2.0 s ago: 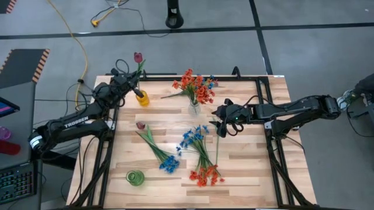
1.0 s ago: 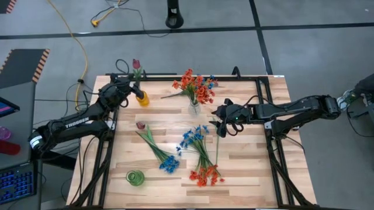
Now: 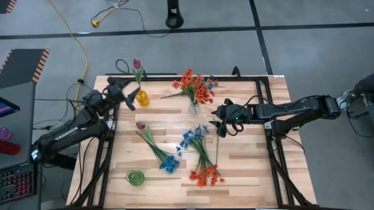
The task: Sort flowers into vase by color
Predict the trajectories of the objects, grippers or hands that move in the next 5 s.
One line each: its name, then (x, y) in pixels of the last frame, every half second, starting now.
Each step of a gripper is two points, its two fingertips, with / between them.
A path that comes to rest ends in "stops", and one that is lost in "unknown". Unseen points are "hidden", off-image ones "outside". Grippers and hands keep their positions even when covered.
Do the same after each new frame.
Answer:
robot's left gripper: (135, 80)/(141, 87) (155, 90)/(159, 99) (170, 92)/(173, 101) (176, 92)/(180, 101) (175, 94)/(177, 103) (178, 93)/(180, 101) (172, 90)/(175, 98) (171, 88)/(173, 96) stops

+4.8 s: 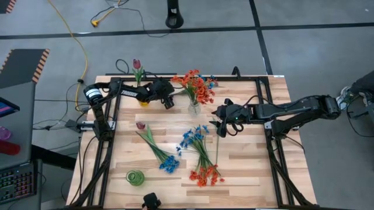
blue flower bunch: (196, 88) (196, 88) (196, 88) (195, 88) (192, 90) (187, 95) (179, 103) (175, 108) (173, 110) (172, 112) (171, 114)
robot's left gripper: (169, 90)/(172, 96) (171, 94)/(172, 96) (171, 96)/(171, 96) (171, 98)/(171, 98) (167, 103)/(167, 103) (163, 110)/(163, 110) (157, 114)/(157, 114) (151, 120)/(151, 120) (150, 120)/(150, 120) (146, 124)/(146, 124) (142, 128)/(142, 128)
robot's right gripper: (210, 122)/(212, 113) (210, 122)/(212, 113) (210, 122)/(212, 113) (210, 122)/(212, 113) (210, 122)/(212, 113) (210, 122)/(212, 113) (210, 122)/(212, 113) (210, 122)/(212, 114) (209, 121)/(211, 113) (206, 127)/(208, 118) (201, 136)/(202, 127)

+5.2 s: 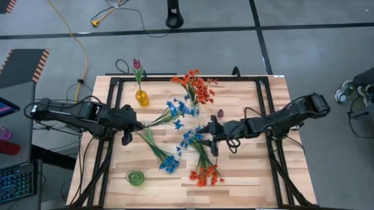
blue flower bunch: (171, 115) (178, 121) (186, 126) (186, 127) (186, 130) (184, 132) (182, 133) (182, 134) (172, 132) (163, 130) (148, 138)
robot's left gripper: (142, 128)/(142, 128) (150, 133)/(150, 133) (158, 136)/(158, 136) (159, 138)/(159, 138) (159, 139)/(159, 139) (161, 138)/(159, 146) (169, 141)/(168, 149) (168, 144)/(168, 146) (168, 145)/(168, 145) (161, 140)/(161, 140) (144, 148)/(144, 148)
robot's right gripper: (196, 141)/(196, 132) (181, 145)/(181, 136) (166, 144)/(167, 133) (163, 142)/(163, 130) (163, 137)/(163, 135) (162, 139)/(162, 137) (163, 142)/(163, 141) (163, 143)/(163, 142) (163, 145)/(163, 140) (166, 149)/(166, 137) (168, 149)/(168, 137)

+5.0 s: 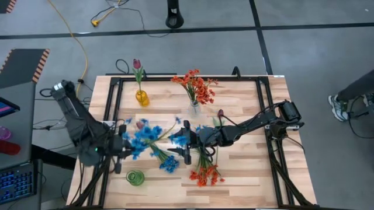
blue flower bunch: (147, 139) (134, 152) (134, 159) (135, 168) (135, 168) (139, 165) (141, 170) (135, 176) (133, 173) (134, 167) (134, 167)
robot's left gripper: (143, 150)/(143, 150) (135, 164)/(135, 164) (135, 170)/(135, 170) (137, 175)/(137, 175) (135, 175)/(135, 175) (136, 173)/(136, 176) (135, 174)/(135, 181) (134, 175)/(134, 181) (128, 171)/(127, 177) (123, 165)/(121, 172) (125, 138)/(123, 144)

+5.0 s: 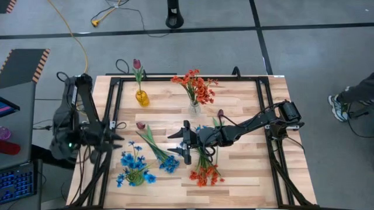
robot's left gripper: (124, 140)/(123, 146) (131, 126)/(131, 131) (138, 126)/(138, 132) (149, 130)/(148, 135) (154, 135)/(152, 140) (155, 139)/(154, 143) (156, 143)/(154, 147) (157, 147)/(155, 151) (159, 149)/(157, 153) (158, 151)/(158, 151) (159, 153)/(159, 153)
robot's right gripper: (168, 149)/(168, 137) (167, 149)/(168, 137) (167, 149)/(168, 137) (168, 150)/(168, 138) (172, 153)/(172, 141) (182, 154)/(183, 141) stops

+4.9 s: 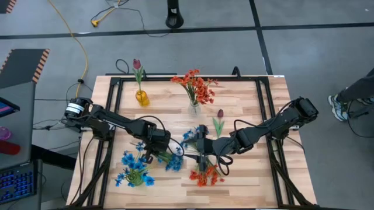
blue flower bunch: (165, 156) (167, 149) (162, 129) (148, 103) (136, 96) (133, 104) (127, 118) (122, 132) (120, 142) (121, 145) (124, 145)
robot's left gripper: (158, 153)/(158, 153) (159, 147)/(159, 147) (154, 130)/(154, 130) (142, 105)/(142, 105) (134, 105)/(134, 105) (135, 116)/(135, 116) (133, 130)/(133, 130) (123, 143)/(123, 143) (122, 153)/(122, 153) (122, 156)/(122, 156) (124, 154)/(124, 154)

